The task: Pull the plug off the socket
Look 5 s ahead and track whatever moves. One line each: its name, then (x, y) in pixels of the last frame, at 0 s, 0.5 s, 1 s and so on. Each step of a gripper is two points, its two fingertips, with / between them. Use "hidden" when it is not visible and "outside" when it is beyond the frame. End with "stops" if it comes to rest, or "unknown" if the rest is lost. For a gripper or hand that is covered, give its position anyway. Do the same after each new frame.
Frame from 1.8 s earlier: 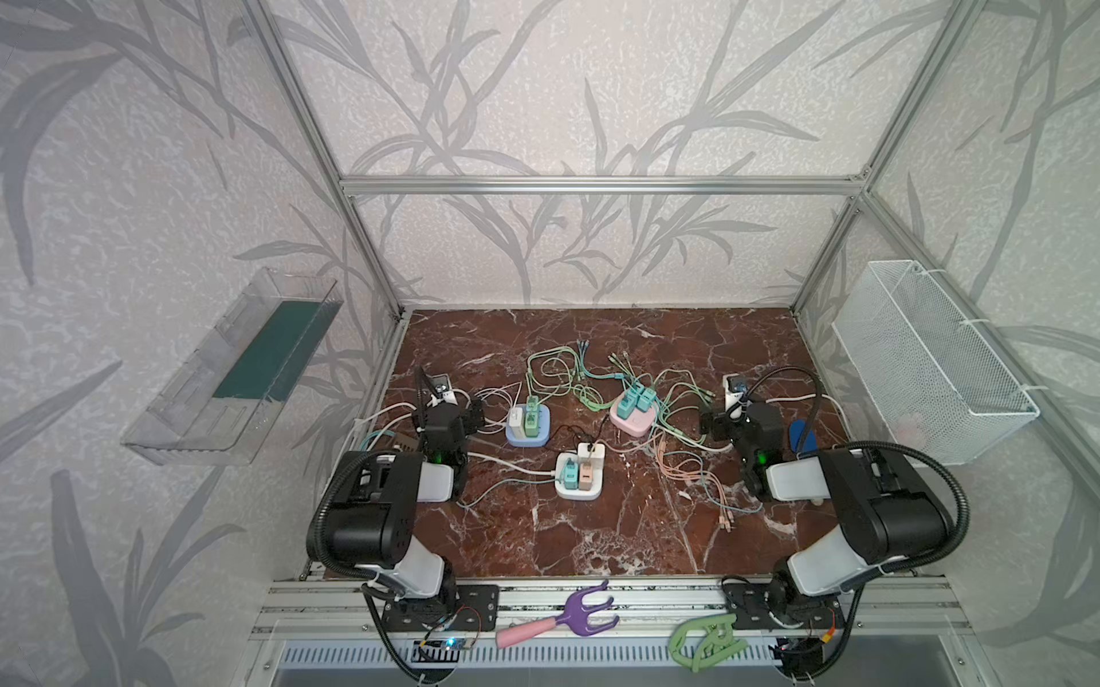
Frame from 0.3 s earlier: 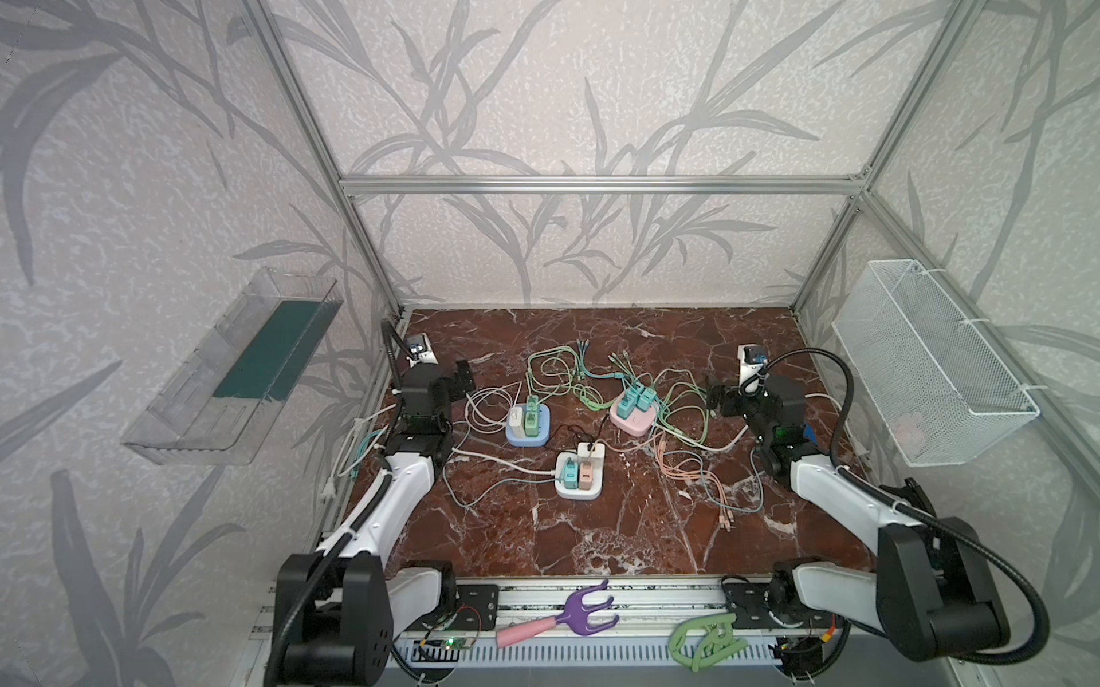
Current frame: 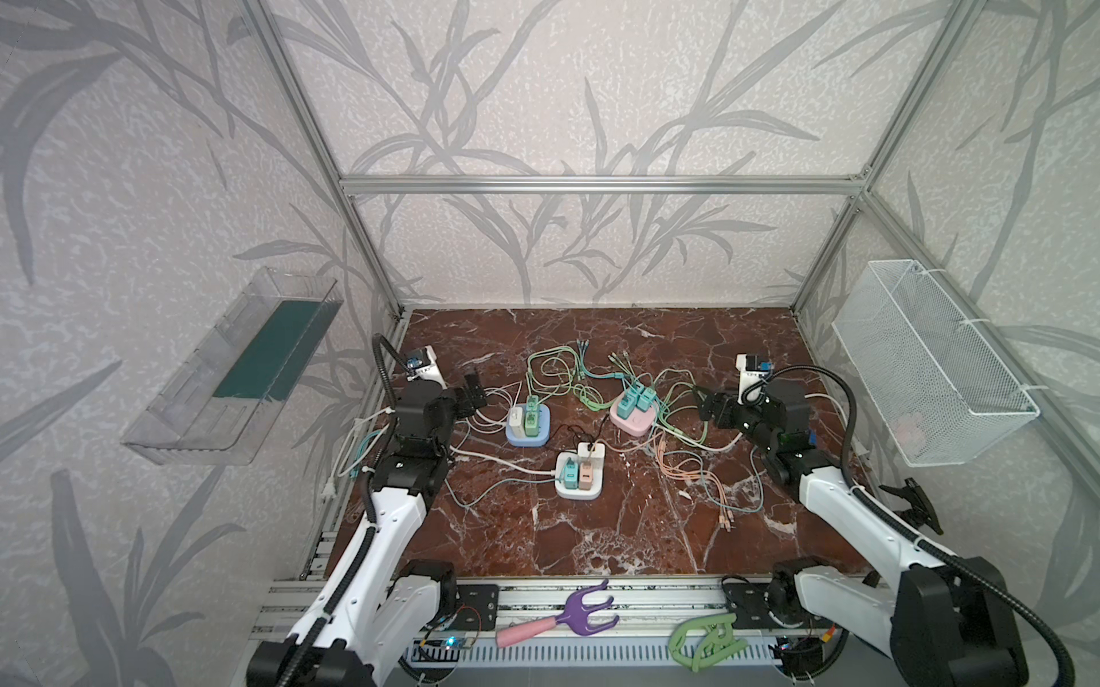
robot's left gripper: (430, 382)/(474, 370) (479, 421)/(521, 418) (521, 454)/(562, 461) (532, 465)/(573, 472) (539, 463)/(575, 467) (544, 468)/(574, 471) (553, 469)/(577, 472) (559, 468)/(578, 470) (565, 471)/(580, 473) (572, 472)/(582, 473) (574, 471)/(584, 472)
robot's right gripper: (694, 388)/(724, 389) (648, 434)/(673, 432) (623, 483)/(645, 480) (606, 485)/(626, 483) (598, 482)/(616, 481) stops

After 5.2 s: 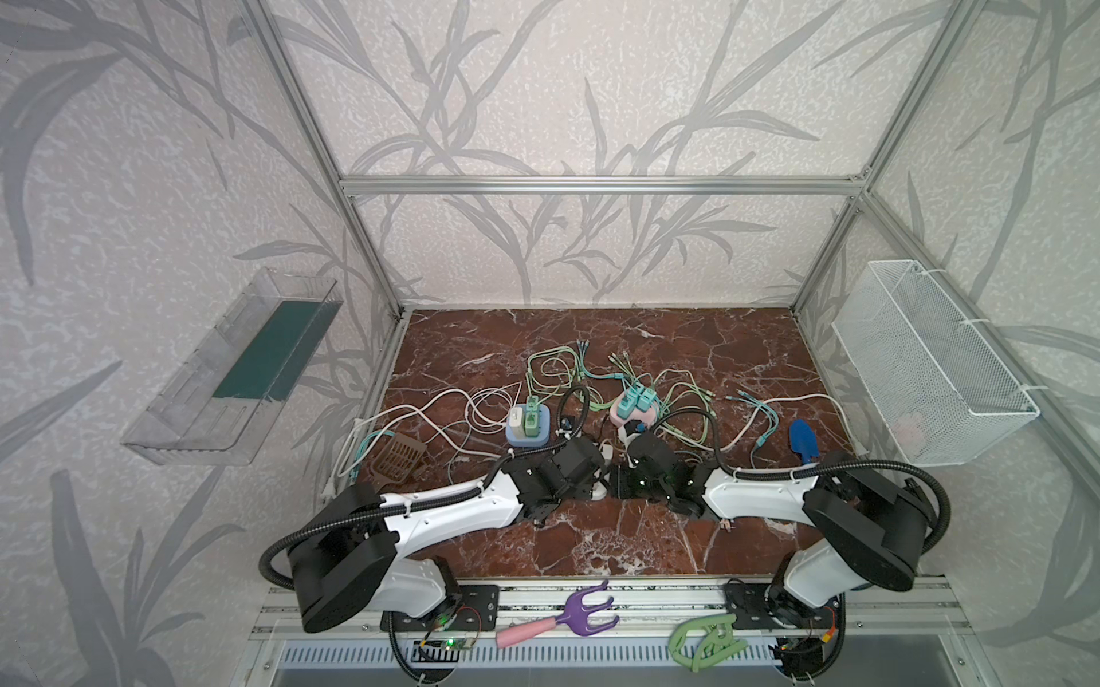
teal plug: hidden hidden hidden (571, 512) (579, 516) (585, 520) (579, 529) (567, 539) stops
robot's left gripper: (574, 471)/(584, 472) (571, 461)/(581, 461) (555, 483)/(565, 483) (565, 505)/(574, 506) (575, 513)/(584, 514) (579, 515)/(590, 515) (560, 512)/(583, 512) (547, 495)/(580, 497) (546, 485)/(569, 485) (557, 485)/(573, 484) (570, 485)/(580, 484)

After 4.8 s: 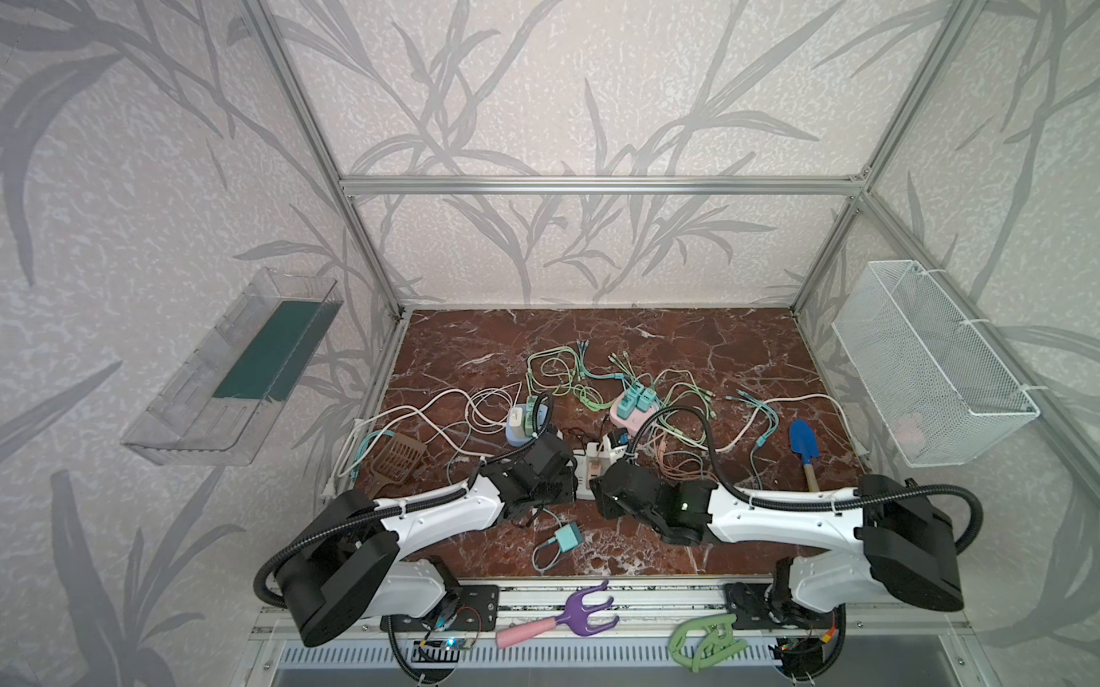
robot's left gripper: (564, 485)/(577, 484) (580, 483)/(589, 482) (575, 474)/(585, 473) (572, 475)/(585, 473) (573, 468)/(586, 467) (578, 470)/(591, 468) (578, 470)/(592, 468) (565, 465)/(582, 463) (567, 469)/(583, 468) (574, 465)/(590, 464) (577, 462)/(589, 462)

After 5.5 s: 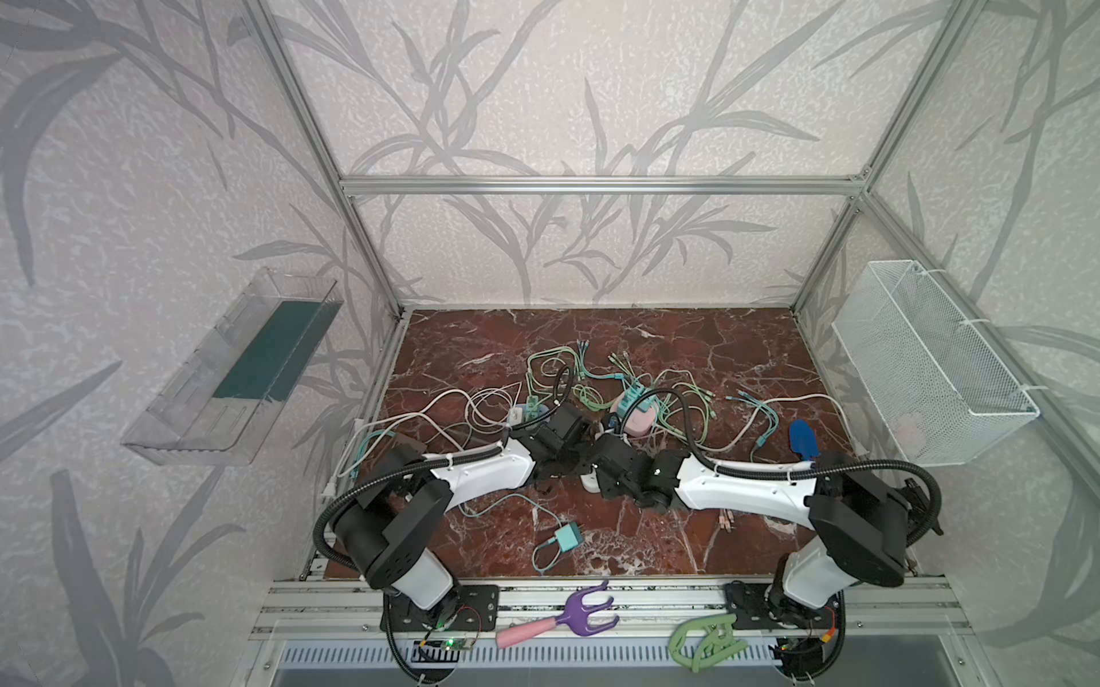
robot's right gripper: (604, 468)/(616, 464) (603, 470)/(614, 466) (603, 469)/(615, 465) (604, 469)/(616, 465) (604, 468)/(616, 464) (606, 467)/(617, 463) (607, 464)/(619, 460) (625, 489)/(636, 486) (632, 506)/(642, 504) (639, 506)/(652, 506) (651, 508)/(673, 509)

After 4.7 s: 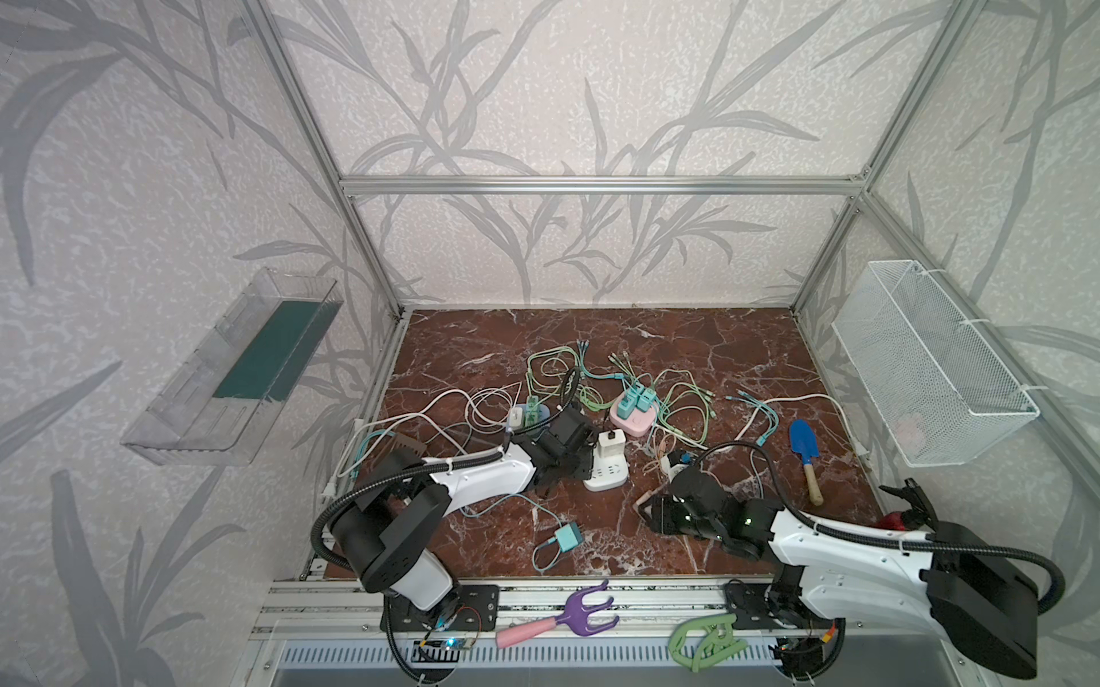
robot's left gripper: (575, 460)/(588, 461) (574, 460)/(588, 462) (570, 462)/(584, 464) (566, 465)/(580, 466) (559, 466)/(573, 467) (555, 469)/(570, 470) (554, 466)/(569, 468) (550, 467)/(566, 468) (552, 465)/(568, 465) (558, 462)/(573, 463) (562, 465)/(579, 465)
robot's right gripper: (640, 508)/(658, 508) (656, 504)/(679, 505) (639, 478)/(665, 471) (612, 463)/(644, 450) (597, 452)/(627, 438) (601, 453)/(629, 441) (596, 450)/(619, 441) (588, 454)/(612, 444) stops

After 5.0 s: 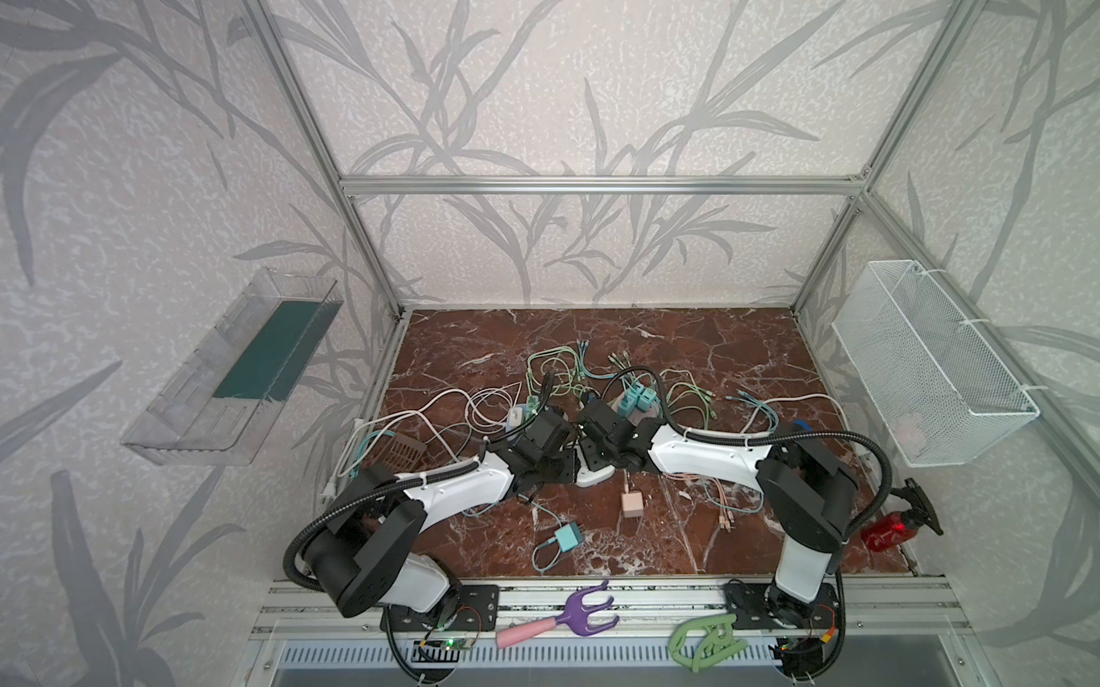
robot's left gripper: (562, 465)/(579, 465) (562, 462)/(579, 462) (567, 459)/(581, 459) (567, 459)/(581, 459) (567, 459)/(581, 459) (567, 458)/(581, 458) (563, 460)/(577, 460) (558, 462)/(573, 463) (555, 461)/(571, 461) (540, 441)/(562, 441) (507, 432)/(535, 428)
robot's right gripper: (585, 448)/(607, 439) (584, 449)/(606, 441) (587, 451)/(610, 444) (590, 453)/(613, 444) (593, 447)/(616, 440) (594, 441)/(617, 433) (615, 444)/(637, 433) (636, 458)/(658, 446) (641, 473)/(663, 460) (641, 487)/(662, 475) (632, 481)/(662, 465)

